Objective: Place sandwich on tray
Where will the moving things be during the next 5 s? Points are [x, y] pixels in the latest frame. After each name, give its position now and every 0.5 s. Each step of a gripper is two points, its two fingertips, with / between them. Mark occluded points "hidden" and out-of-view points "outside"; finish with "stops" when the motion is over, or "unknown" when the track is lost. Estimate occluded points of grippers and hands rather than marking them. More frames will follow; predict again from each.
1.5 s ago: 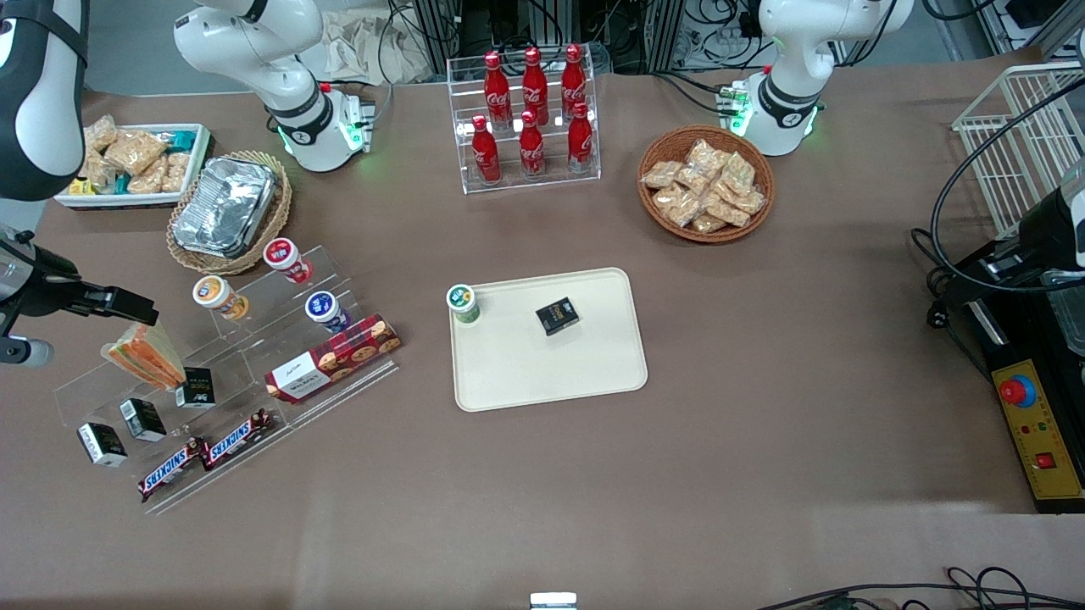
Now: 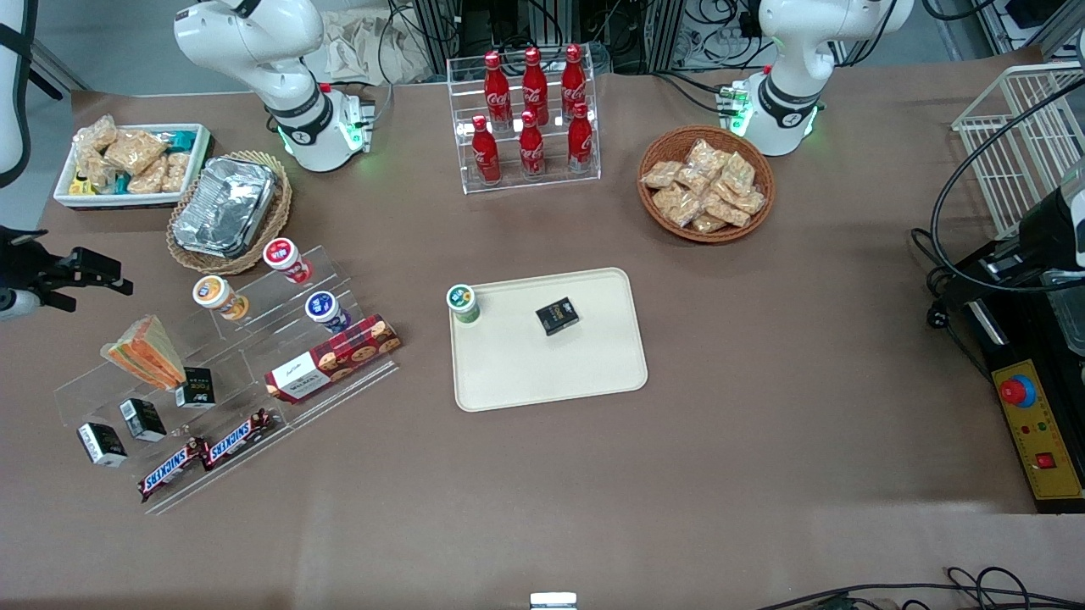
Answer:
wrapped triangular sandwich: [146, 354] [146, 354] [146, 354] [146, 354] [146, 354] [146, 354] [146, 353] [151, 349] [221, 346] [364, 367] [488, 379]
gripper: [78, 306]/[130, 291] [94, 317]/[144, 301] [108, 331]/[158, 315] [89, 347]/[144, 330] [92, 359]/[147, 342] [104, 357]/[156, 341] [128, 353]/[153, 345] [133, 345]/[151, 336] [197, 339]/[207, 330] [362, 360]/[367, 349] [495, 382]/[496, 373]

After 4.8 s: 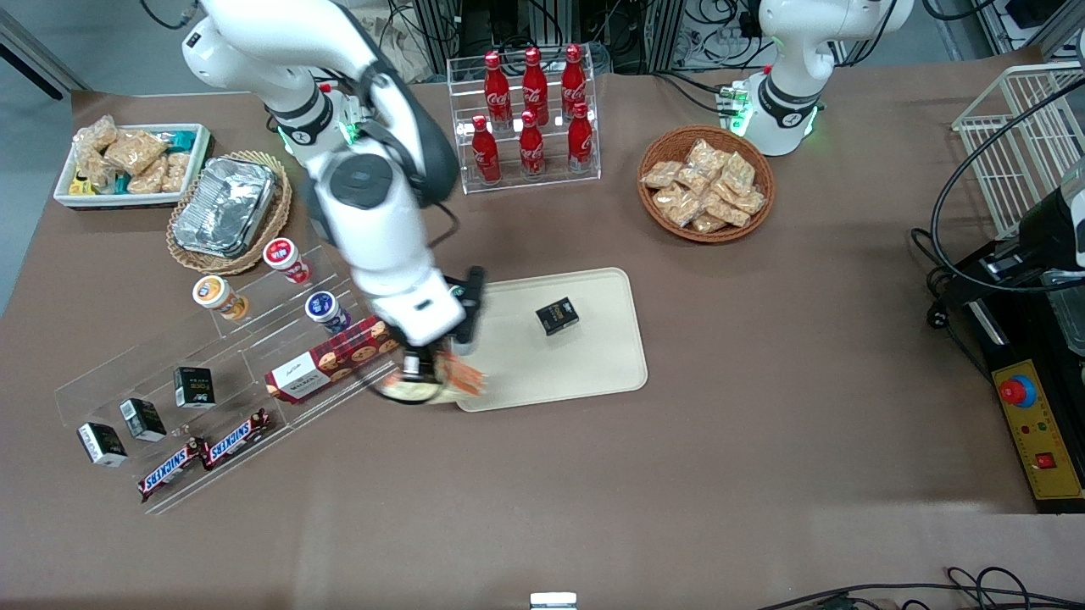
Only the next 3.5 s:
wrapped triangular sandwich: [437, 378] [514, 374] [552, 362] [550, 363] [546, 365] stops
gripper: [431, 379]/[434, 369] [541, 375]/[540, 366] [561, 357]/[560, 348] [550, 363]/[550, 355] [548, 372]/[547, 350] [540, 391]/[543, 349] [419, 413]/[444, 364] [200, 425]/[252, 381]

